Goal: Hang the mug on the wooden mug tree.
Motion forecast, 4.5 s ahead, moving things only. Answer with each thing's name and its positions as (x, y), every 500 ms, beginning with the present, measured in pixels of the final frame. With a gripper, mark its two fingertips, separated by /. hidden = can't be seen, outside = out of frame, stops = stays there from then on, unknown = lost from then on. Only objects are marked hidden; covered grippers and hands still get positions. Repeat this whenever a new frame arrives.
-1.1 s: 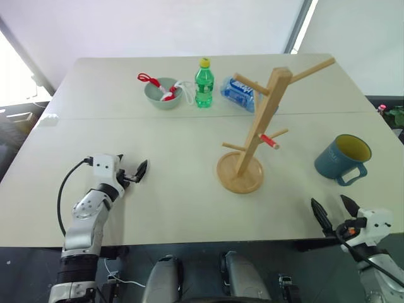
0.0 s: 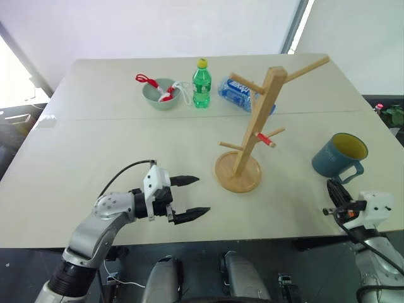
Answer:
blue mug with yellow interior: (340, 157) (342, 157) (344, 157) (343, 158) (332, 163) (321, 167) (287, 173) (258, 169) (255, 163) (253, 159)
left gripper: (199, 179)/(210, 208) (205, 177)/(216, 207) (208, 176)/(218, 206) (210, 174)/(220, 205) (207, 171)/(218, 201) (205, 168)/(216, 198) (198, 162)/(209, 189) (194, 155)/(205, 181) (194, 146)/(203, 175) (196, 139)/(203, 170)
right gripper: (328, 181)/(333, 179) (338, 178)/(342, 177) (348, 180)/(351, 179) (353, 178)/(356, 177) (348, 173)/(351, 171) (342, 168)/(345, 165) (313, 162)/(316, 158) (285, 151)/(289, 146) (274, 148)/(283, 134) (264, 148)/(279, 127)

